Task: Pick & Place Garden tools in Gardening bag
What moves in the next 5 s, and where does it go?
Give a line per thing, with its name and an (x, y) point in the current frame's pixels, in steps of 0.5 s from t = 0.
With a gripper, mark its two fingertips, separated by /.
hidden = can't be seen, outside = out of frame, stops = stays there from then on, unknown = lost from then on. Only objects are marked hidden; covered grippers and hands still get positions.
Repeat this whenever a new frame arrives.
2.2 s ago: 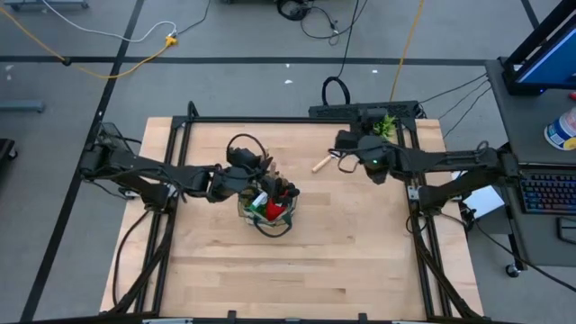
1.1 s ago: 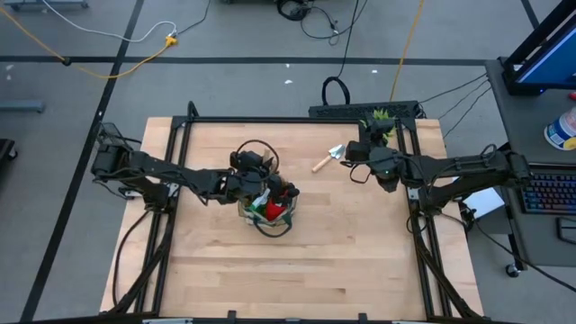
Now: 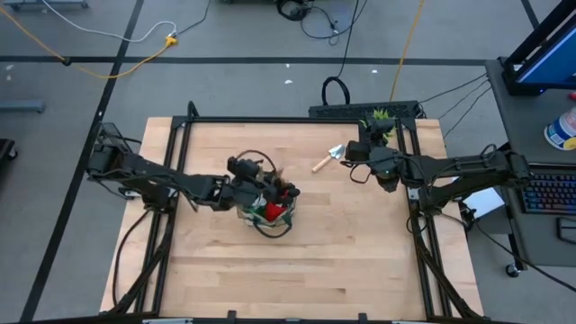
small trowel with wooden handle: (328, 158) (328, 158) (328, 158) (328, 158) (328, 158) (328, 158) (328, 158) (329, 158) (334, 161) (337, 155) (338, 138)
robot's left gripper: (264, 160)/(276, 168) (247, 142)/(259, 153) (221, 142)/(233, 152) (210, 144)/(220, 155) (206, 146)/(215, 158) (204, 148)/(213, 160) (204, 148)/(213, 160) (205, 149)/(213, 160) (205, 149)/(213, 161) (209, 153)/(218, 164) (223, 153)/(232, 166)
robot's right gripper: (359, 123)/(364, 114) (359, 123)/(365, 114) (347, 128)/(355, 117) (328, 148)/(332, 135) (332, 167)/(331, 154) (331, 165)/(328, 154) (327, 167)/(324, 156) (325, 168)/(323, 159) (330, 166)/(329, 162) (329, 159)/(329, 156) (329, 140)/(329, 137)

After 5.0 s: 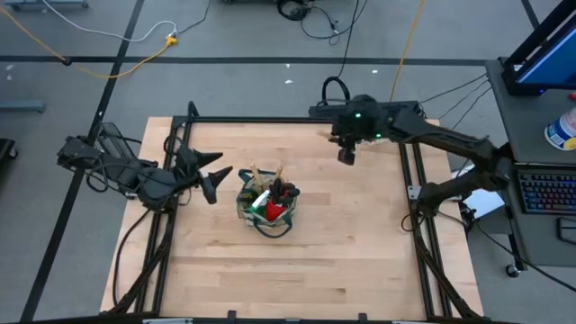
small trowel with wooden handle: (338, 138) (324, 144) (312, 153) (304, 166) (297, 175) (290, 175) (288, 174) (283, 173) (269, 173) (255, 172) (257, 173)
robot's left gripper: (223, 153)/(232, 166) (238, 147)/(247, 160) (261, 145)/(266, 161) (279, 148)/(282, 163) (288, 157)/(288, 172) (292, 158)/(292, 173) (292, 156)/(293, 170) (293, 159)/(293, 162) (288, 161)/(288, 164) (257, 153)/(259, 155) (262, 153)/(265, 156)
robot's right gripper: (329, 140)/(329, 137) (316, 138)/(316, 135) (310, 157)/(308, 154) (297, 173)/(295, 171) (294, 172)/(292, 170) (287, 174)/(285, 171) (286, 174)/(284, 171) (284, 175)/(283, 173) (289, 177)/(285, 170) (293, 173)/(290, 166) (293, 172)/(289, 165)

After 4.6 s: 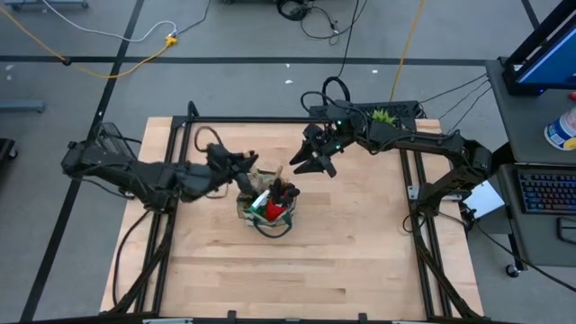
small trowel with wooden handle: (253, 171) (258, 174) (264, 178) (268, 181) (271, 179) (273, 178) (273, 178) (273, 178) (272, 182) (265, 205) (265, 206)
wooden-handled garden tool: (259, 184) hidden hidden hidden hidden (257, 183) (257, 182) (256, 181) (256, 184) (248, 206) (248, 206)
green gardening bag: (266, 202) (266, 202) (266, 202) (266, 202) (266, 202) (266, 202) (266, 202) (266, 202) (265, 205) (255, 228) (255, 228)
robot's left gripper: (255, 152)/(258, 154) (263, 154)/(266, 157) (267, 159)/(271, 161) (269, 167)/(273, 170) (263, 165)/(274, 173) (265, 134)/(276, 142) (278, 136)/(282, 140) (282, 147)/(282, 147) (285, 159)/(285, 159) (283, 156)/(283, 156) (244, 161)/(244, 161)
robot's right gripper: (293, 172)/(290, 165) (293, 172)/(289, 165) (293, 172)/(289, 165) (293, 173)/(289, 165) (293, 173)/(290, 166) (293, 173)/(289, 166) (306, 168)/(305, 165) (315, 169)/(315, 169) (318, 170)/(318, 170) (317, 168)/(317, 168) (328, 163)/(328, 163)

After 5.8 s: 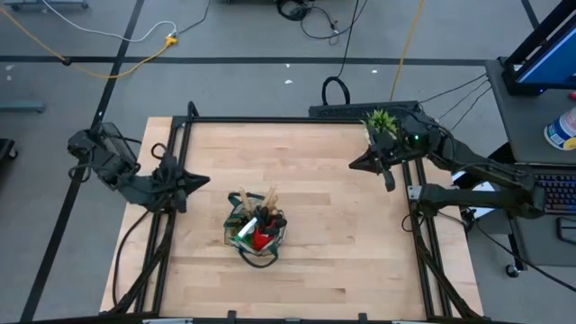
robot's left gripper: (211, 179)/(211, 179) (207, 180)/(207, 180) (201, 174)/(201, 174) (207, 178)/(207, 178) (216, 187)/(216, 187) (220, 182)/(220, 182) (223, 185)/(223, 185) stops
robot's right gripper: (349, 167)/(349, 167) (355, 166)/(355, 166) (368, 168)/(368, 168) (364, 167)/(364, 167) (370, 163)/(370, 163) (369, 166)/(369, 166) (366, 172)/(366, 172) (368, 167)/(368, 167) (369, 162)/(369, 162) stops

